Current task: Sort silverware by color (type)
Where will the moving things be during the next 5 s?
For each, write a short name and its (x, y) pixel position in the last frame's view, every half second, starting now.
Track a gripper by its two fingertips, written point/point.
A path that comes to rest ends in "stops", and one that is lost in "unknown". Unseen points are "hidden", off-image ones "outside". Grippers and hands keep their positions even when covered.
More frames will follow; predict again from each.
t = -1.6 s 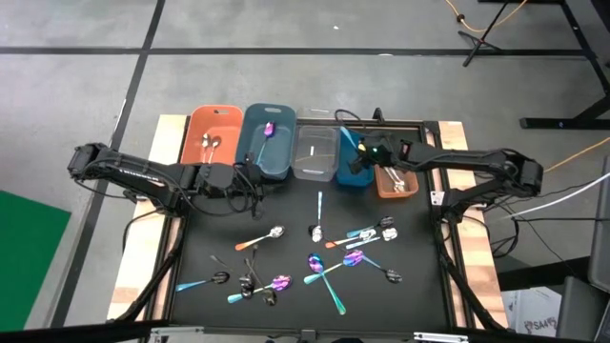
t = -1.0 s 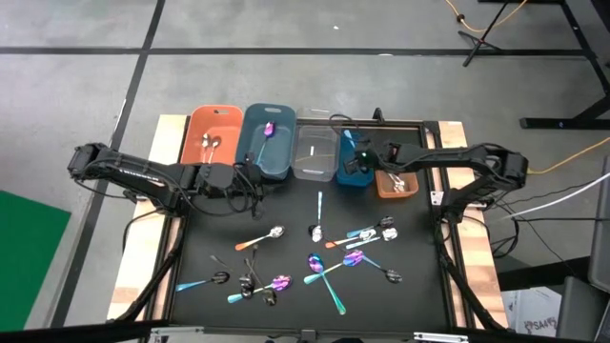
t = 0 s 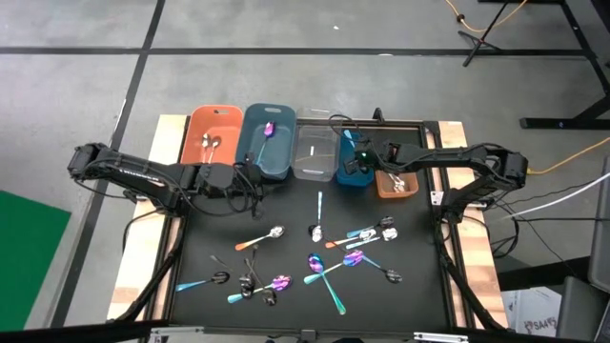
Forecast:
robot's left gripper: (283, 181)/(284, 184) (283, 181)/(284, 184) (283, 181)/(284, 184) (283, 181)/(284, 184) (283, 181)/(284, 185) (270, 207)/(271, 211) (269, 228)/(269, 232) (267, 232)/(268, 236) stops
robot's right gripper: (357, 153)/(357, 153) (357, 153)/(357, 153) (357, 154)/(357, 154) (353, 159)/(354, 159) (350, 160)/(356, 158) (351, 153)/(358, 150) (347, 160)/(353, 155) (341, 181)/(346, 175) (341, 187)/(345, 180) stops

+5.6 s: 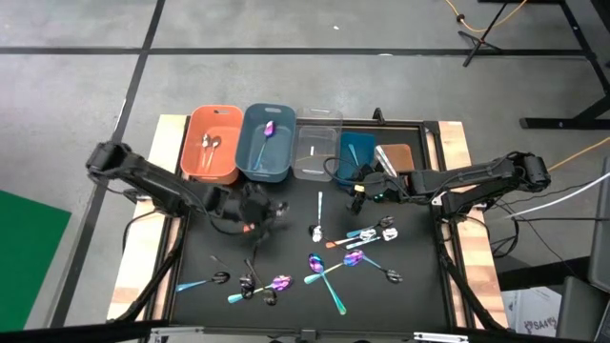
silver spoon with orange handle: (268, 216) (243, 154) (217, 131) (212, 130) (214, 136) (217, 140) (221, 144) (224, 146) stops
robot's left gripper: (276, 213)/(276, 213) (255, 145)/(255, 145) (226, 122)/(226, 122) (218, 122)/(218, 122) (218, 132)/(218, 132) (219, 132)/(219, 132) (220, 138)/(220, 138) stops

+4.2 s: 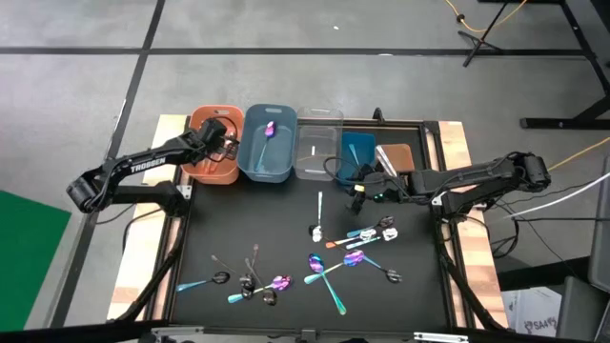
robot's left gripper: (219, 139)/(221, 140) (219, 139)/(221, 140) (219, 139)/(221, 140) (219, 139)/(221, 140) (228, 122)/(229, 122) (254, 131)/(255, 132) (263, 150)/(263, 152) (264, 155)/(265, 156) (265, 164)/(266, 166) (266, 170)/(266, 172) (266, 177)/(266, 179)
robot's right gripper: (341, 187)/(345, 180) (341, 187)/(345, 180) (341, 187)/(345, 180) (341, 187)/(345, 180) (341, 187)/(345, 180) (341, 187)/(345, 180) (337, 207)/(340, 200) (338, 241)/(339, 234) (331, 269)/(335, 261) (328, 285)/(334, 278) (328, 290)/(333, 283)

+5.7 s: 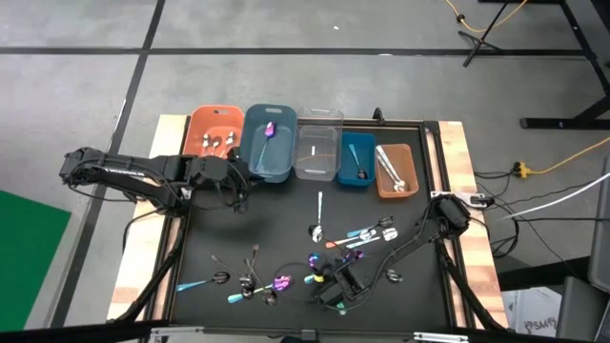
iridescent rainbow spoon: (326, 281) (326, 281) (326, 281) (326, 281) (326, 281) (326, 281) (327, 281) (327, 282) (329, 272) (322, 236) (303, 184)
robot's right gripper: (322, 280)/(327, 273) (323, 282)/(328, 274) (323, 286)/(328, 279) (338, 291)/(341, 283) (337, 291)/(340, 282) (325, 288)/(331, 281) (326, 290)/(331, 283) (329, 287)/(330, 286) (332, 284)/(332, 284) (324, 237)/(324, 237) (304, 189)/(304, 189)

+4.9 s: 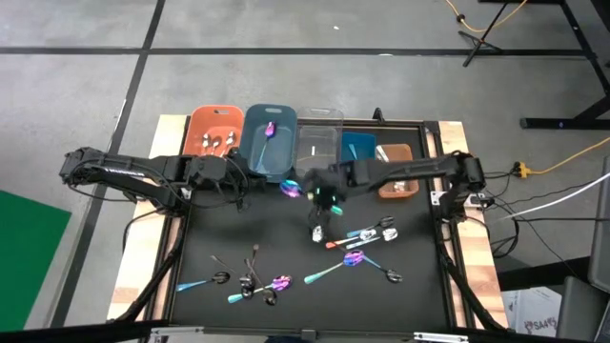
iridescent rainbow spoon: (312, 198) (271, 125) (269, 128) (270, 131) (272, 137) (275, 145) stops
robot's left gripper: (266, 178)/(267, 179) (266, 175)/(266, 177) (264, 168)/(265, 170) (264, 168)/(265, 170) (264, 168)/(265, 170) (264, 168)/(265, 170) (265, 170)/(265, 172) (271, 196)/(271, 197) (285, 236)/(285, 238) (287, 259)/(287, 261) (280, 269)/(280, 271)
robot's right gripper: (314, 200)/(314, 200) (273, 130)/(273, 130) (268, 125)/(268, 125) (269, 136)/(269, 136) (270, 136)/(271, 136) (271, 138)/(273, 137) (268, 139)/(270, 137) (285, 137)/(287, 134) (316, 151)/(317, 147) (342, 172)/(343, 167) (356, 208)/(357, 203)

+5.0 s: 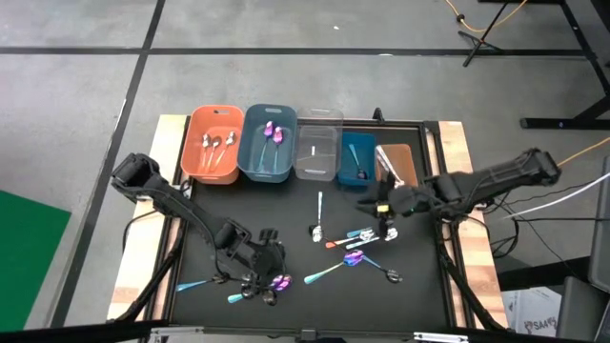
all-black spoon: (262, 285) (262, 285) (262, 285) (262, 285) (262, 284) (264, 281) (274, 246) (291, 191) (308, 136) (310, 130) (307, 134)
robot's left gripper: (280, 269)/(280, 271) (273, 265)/(272, 271) (264, 275)/(262, 281) (263, 280)/(261, 286) (263, 280)/(261, 285) (264, 279)/(264, 280) (279, 261)/(279, 262) (315, 182)/(315, 183) (316, 125)/(316, 125) (315, 130)/(315, 130) (311, 133)/(312, 134)
robot's right gripper: (356, 208)/(357, 203) (348, 217)/(348, 213) stops

